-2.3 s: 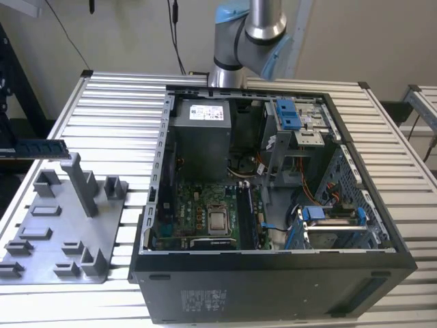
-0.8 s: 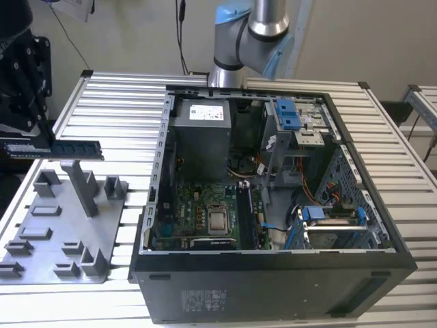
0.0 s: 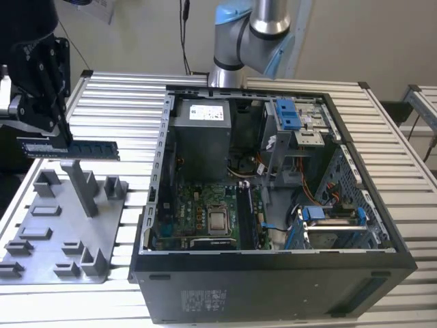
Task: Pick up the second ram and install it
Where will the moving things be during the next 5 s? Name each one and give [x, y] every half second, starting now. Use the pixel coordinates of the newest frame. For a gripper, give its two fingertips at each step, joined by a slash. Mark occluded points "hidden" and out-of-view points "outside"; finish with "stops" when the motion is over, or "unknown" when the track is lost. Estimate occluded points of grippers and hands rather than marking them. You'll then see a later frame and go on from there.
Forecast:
dark blue RAM stick: [69, 150] [76, 150] [83, 151] [90, 152] [96, 152] [102, 153] [108, 154] [118, 155] [128, 156] [136, 156] [145, 157]
gripper: [29, 174]/[29, 175] [42, 173]/[41, 174] [52, 173]/[52, 174] [57, 173]/[56, 175] [61, 174]/[60, 176] [69, 174]/[69, 176] [75, 175]/[74, 176] [87, 175]/[87, 177] [101, 175]/[101, 176] [110, 175]/[110, 177] [120, 175]/[120, 177]

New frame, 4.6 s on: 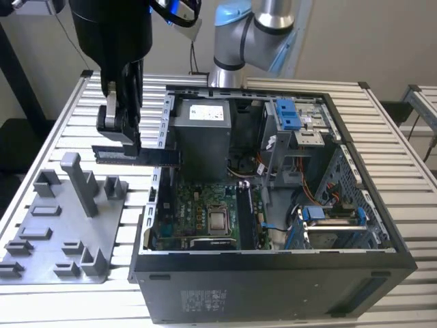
dark blue RAM stick: [137, 156] [147, 157] [157, 157] [166, 157] [174, 158] [183, 158] [192, 158] [201, 158] [210, 159] [215, 159] [220, 159]
gripper: [112, 175]/[112, 177] [123, 175]/[123, 177] [135, 175]/[135, 176] [145, 175]/[145, 176] [158, 174]/[158, 176] [168, 174]/[168, 175] [177, 174]/[177, 175] [189, 173]/[189, 175] [199, 173]/[199, 174] [205, 173]/[205, 174] [212, 172]/[212, 174]

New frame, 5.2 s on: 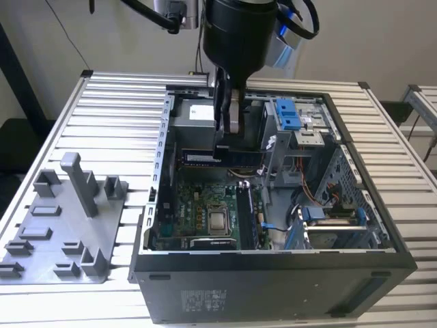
dark blue RAM stick: [222, 159] [223, 159] [226, 159] [230, 159] [238, 157] [247, 156] [254, 155] [258, 154] stops
gripper: [215, 172]/[215, 174] [218, 173]/[218, 174] [218, 173]/[218, 174] [223, 172]/[223, 173] [232, 170]/[232, 172] [243, 169]/[243, 170] [253, 167]/[254, 168] [259, 166]/[259, 167] stops

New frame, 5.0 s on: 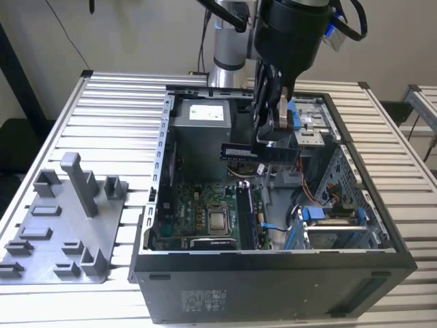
dark blue RAM stick: [259, 154] [258, 148] [256, 142] [256, 136] [254, 131] [253, 126] stops
gripper: [261, 165]/[261, 167] [260, 160]/[260, 161] [258, 153]/[258, 155] [257, 147]/[257, 148] [255, 141]/[255, 142] [254, 136]/[254, 137] stops

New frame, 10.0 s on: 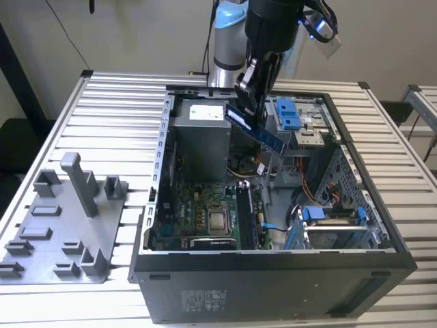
dark blue RAM stick: [254, 130] [254, 131] [254, 131] [254, 132] [254, 133] [254, 133] [255, 134] [255, 135] [254, 137] stops

